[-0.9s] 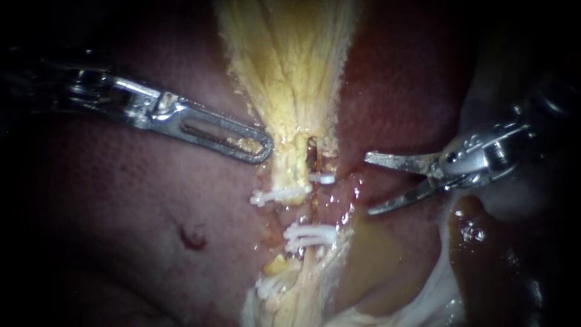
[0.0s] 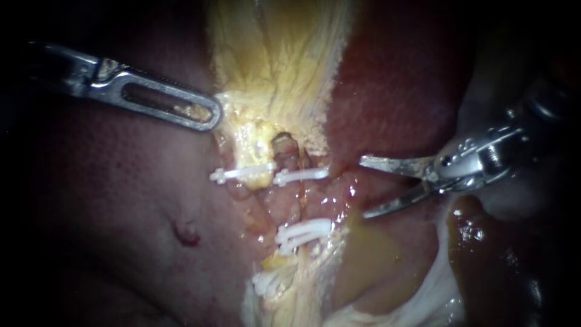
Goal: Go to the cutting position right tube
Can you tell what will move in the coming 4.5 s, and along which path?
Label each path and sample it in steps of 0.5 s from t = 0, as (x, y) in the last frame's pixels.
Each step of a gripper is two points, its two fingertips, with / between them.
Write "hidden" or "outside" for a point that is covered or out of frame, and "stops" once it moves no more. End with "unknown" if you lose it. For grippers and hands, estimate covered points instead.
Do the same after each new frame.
thin tube with white clips: (303, 201) (303, 201) (303, 201) (303, 201) (303, 201) (297, 203) (292, 204) (292, 206) (295, 212) (297, 217)
right gripper: (360, 162)/(362, 215) (330, 186)/(326, 235) (307, 183)/(301, 225) (284, 189)/(283, 230) (275, 190)/(279, 229) (259, 194)/(265, 236) (247, 198)/(253, 239) (242, 202)/(248, 243) (240, 211)/(251, 254) (238, 218)/(253, 263)

